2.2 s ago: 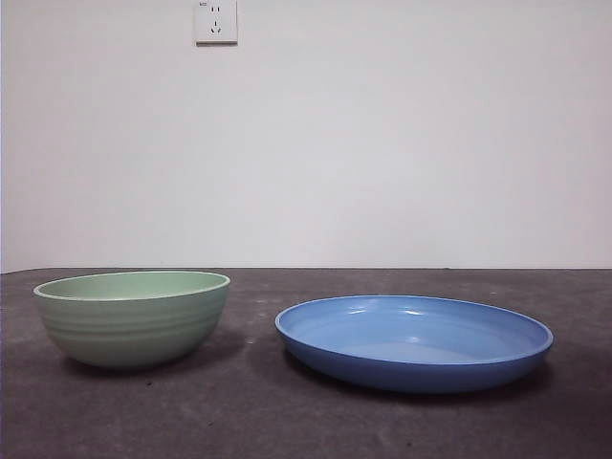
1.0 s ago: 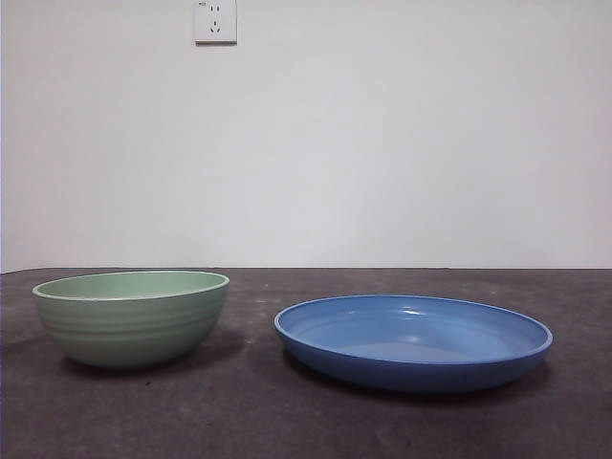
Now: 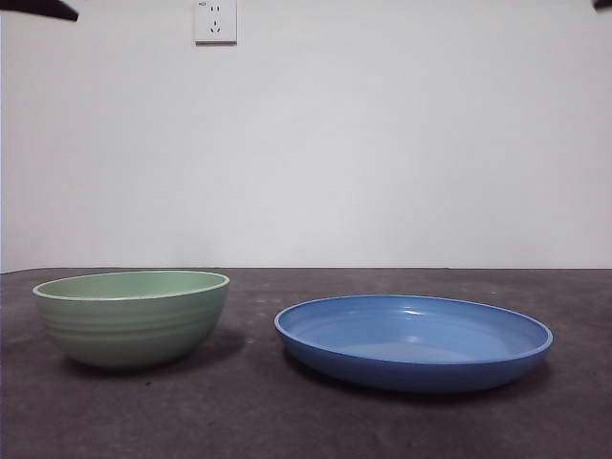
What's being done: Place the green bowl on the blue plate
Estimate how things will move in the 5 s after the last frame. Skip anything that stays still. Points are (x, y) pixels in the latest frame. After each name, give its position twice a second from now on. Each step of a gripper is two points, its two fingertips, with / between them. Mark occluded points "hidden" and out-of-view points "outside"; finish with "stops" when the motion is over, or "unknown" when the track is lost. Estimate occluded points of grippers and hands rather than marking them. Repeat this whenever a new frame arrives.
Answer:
green bowl: (132, 318) (132, 318) (132, 318) (132, 318) (135, 300) (224, 249) (373, 248) (413, 309) stops
left gripper: (80, 0)/(76, 17) (86, 0)/(60, 72) (94, 103)/(29, 171) (109, 227)/(9, 287) (104, 288)/(36, 326) (160, 254)/(147, 261) (306, 240)/(296, 247) (363, 258)/(324, 268) (382, 120)/(293, 152) outside outside
right gripper: (593, 2)/(597, 9) (550, 1)/(553, 8) (549, 2)/(552, 8) (548, 3)/(551, 9) (548, 4)/(552, 11) (548, 5)/(552, 12) (545, 5)/(548, 13) (537, 4)/(540, 12) stops

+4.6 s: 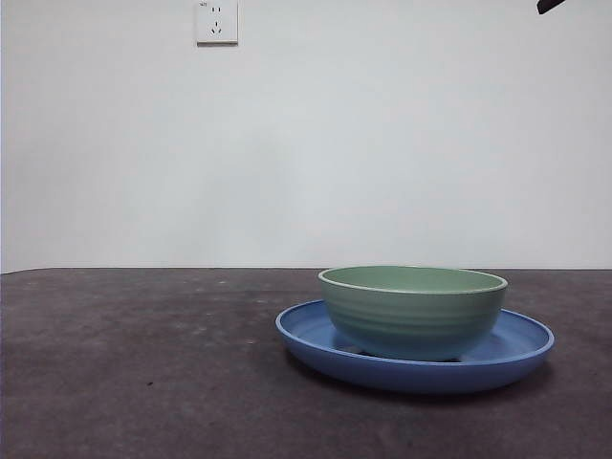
green bowl: (412, 312) (412, 312) (412, 312) (412, 312) (412, 312) (412, 312) (412, 312) (414, 310) (404, 290) (347, 229) (273, 259)
blue plate: (414, 343) (414, 343) (414, 343) (414, 343) (414, 343) (414, 343) (414, 343) (415, 342) (403, 320) (342, 257) (267, 289)
right gripper: (537, 5)/(540, 12) (537, 8)/(540, 16) (535, 41)/(584, 81) (520, 135)/(610, 206) (503, 226)/(592, 291) (506, 274)/(575, 322) (511, 306)/(565, 343) (514, 328)/(547, 349) (503, 319)/(517, 325) (442, 258)/(453, 264) (380, 281)/(393, 284)

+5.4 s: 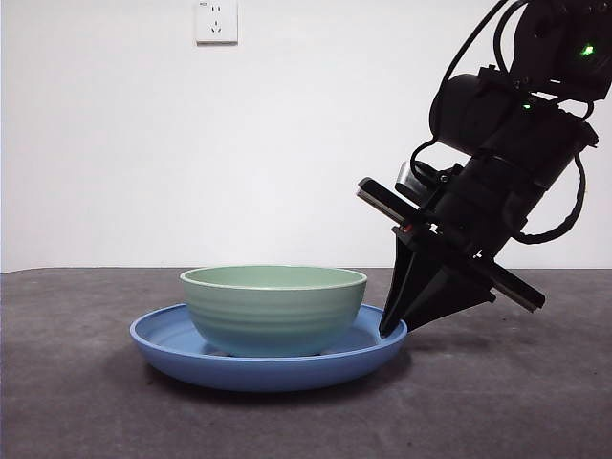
right gripper: (383, 333)/(397, 334) (379, 330)/(396, 331) (381, 285)/(427, 308) (427, 154)/(517, 189) (459, 0)/(525, 9) outside outside outside outside outside outside

